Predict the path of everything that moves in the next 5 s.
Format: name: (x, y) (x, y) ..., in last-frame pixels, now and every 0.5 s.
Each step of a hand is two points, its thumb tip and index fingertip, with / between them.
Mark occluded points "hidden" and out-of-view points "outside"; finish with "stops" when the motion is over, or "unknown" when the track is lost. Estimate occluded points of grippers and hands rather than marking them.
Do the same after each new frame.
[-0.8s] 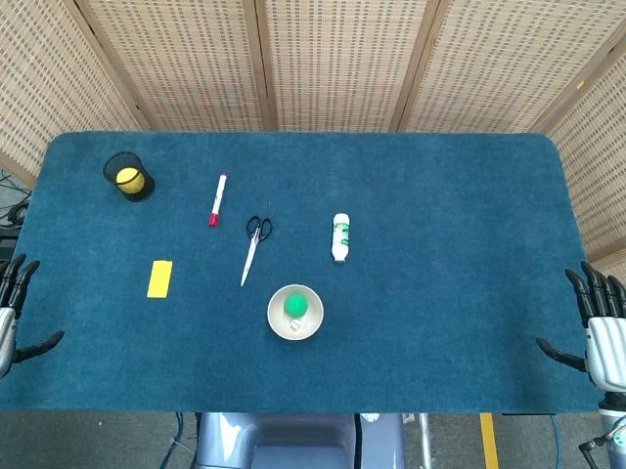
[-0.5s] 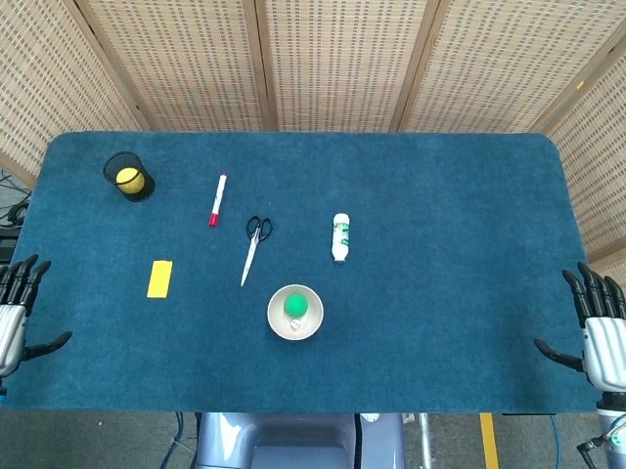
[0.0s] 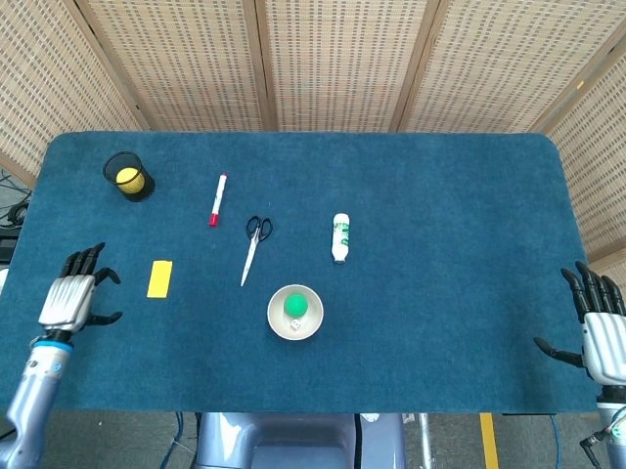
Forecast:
left hand: (121, 314)/(119, 282) (139, 299)/(138, 277) (155, 304)/(154, 280) (157, 300)/(155, 278) (159, 294)/(157, 273) (157, 287)/(156, 264) (154, 289)/(154, 270) (155, 292)/(158, 278) (159, 291)/(159, 285) (158, 291)/(158, 288) (158, 275)/(159, 270)

